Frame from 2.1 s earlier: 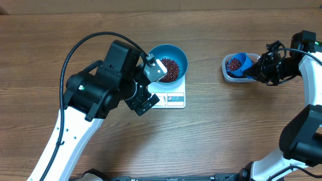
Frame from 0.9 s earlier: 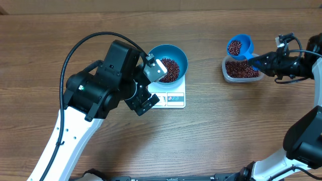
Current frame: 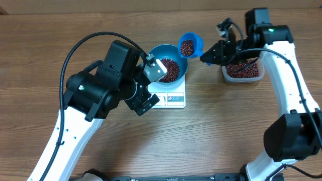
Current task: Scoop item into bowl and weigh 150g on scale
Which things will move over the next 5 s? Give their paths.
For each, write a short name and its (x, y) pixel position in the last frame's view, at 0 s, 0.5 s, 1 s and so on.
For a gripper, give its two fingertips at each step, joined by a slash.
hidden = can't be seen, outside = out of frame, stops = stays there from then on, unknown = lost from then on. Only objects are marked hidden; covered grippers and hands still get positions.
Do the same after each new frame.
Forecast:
blue measuring scoop: (192, 46) (183, 50) (176, 53) (177, 54) (177, 55) (174, 56) (174, 56) (174, 56) (173, 56) (176, 50) (181, 40)
robot's right gripper: (201, 60)/(201, 60) (193, 64)/(193, 64) (184, 66)/(184, 66) (184, 68)/(184, 68) (187, 67)/(187, 67) (184, 68)/(184, 68) (184, 68)/(184, 68) (185, 68)/(185, 68) (185, 68)/(185, 68) (181, 71)/(181, 71) (182, 69)/(182, 69)

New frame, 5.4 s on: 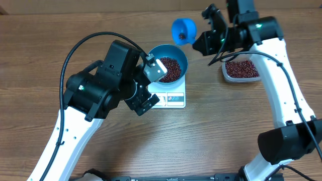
blue measuring scoop: (185, 32) (217, 36) (243, 47) (253, 55) (258, 56) (250, 53) (222, 39) (194, 43) (179, 48) (174, 54) (173, 58)
robot's right gripper: (197, 46)/(197, 46) (225, 50)/(225, 50) (248, 60)/(248, 60) (259, 66)/(259, 66) (258, 65)/(258, 65) (259, 66)/(259, 66) (222, 49)/(222, 49) (197, 55)/(197, 55) (190, 60)/(190, 60) (184, 67)/(184, 67) (184, 69)/(184, 69)

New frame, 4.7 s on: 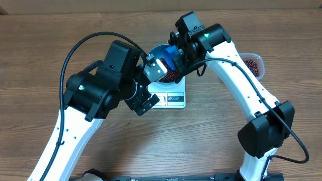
blue measuring scoop: (173, 57) (173, 58) (170, 59) (167, 61) (168, 62) (172, 62) (172, 61) (175, 57) stops
robot's right gripper: (183, 68)/(183, 68) (183, 70)/(183, 70) (181, 72)/(181, 72) (177, 74)/(177, 74) (174, 77)/(174, 77) (182, 72)/(182, 72) (182, 70)/(182, 70) (185, 67)/(185, 67) (186, 67)/(186, 67) (186, 64)/(186, 64) (186, 64)/(186, 64)

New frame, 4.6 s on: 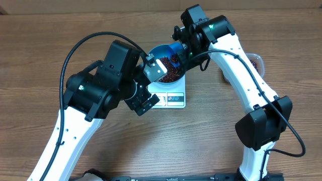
blue measuring scoop: (177, 54) (174, 55) (172, 55) (170, 56) (171, 55) (171, 55) (171, 55) (170, 58) stops
robot's right gripper: (186, 64)/(186, 64) (185, 64)/(185, 64) (180, 67)/(180, 67) stops

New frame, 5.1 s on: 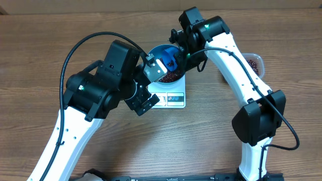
blue measuring scoop: (171, 59) (171, 59) (169, 62) (167, 64) (168, 63) (170, 60) (170, 58) (173, 54) stops
robot's right gripper: (182, 67)/(182, 67) (182, 69)/(182, 69) (182, 73)/(182, 73) (178, 74)/(178, 74) (180, 69)/(180, 69) (182, 67)/(182, 67) (182, 66)/(182, 66) (185, 64)/(185, 64) stops

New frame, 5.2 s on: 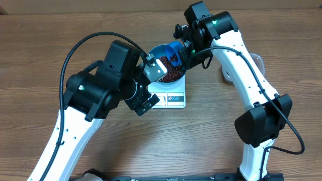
blue measuring scoop: (175, 53) (174, 53) (174, 54) (172, 55) (169, 56) (166, 57) (165, 58) (166, 57) (167, 57) (166, 56) (164, 57)
robot's right gripper: (186, 63)/(186, 63) (185, 63)/(185, 63) (186, 64)/(186, 64) (183, 65)/(184, 65) (184, 65)/(184, 65) (179, 67)/(179, 67) (178, 67)/(178, 67) (179, 67)/(179, 67) (180, 66)/(180, 66) (179, 65)/(179, 65) (176, 67)/(176, 67)

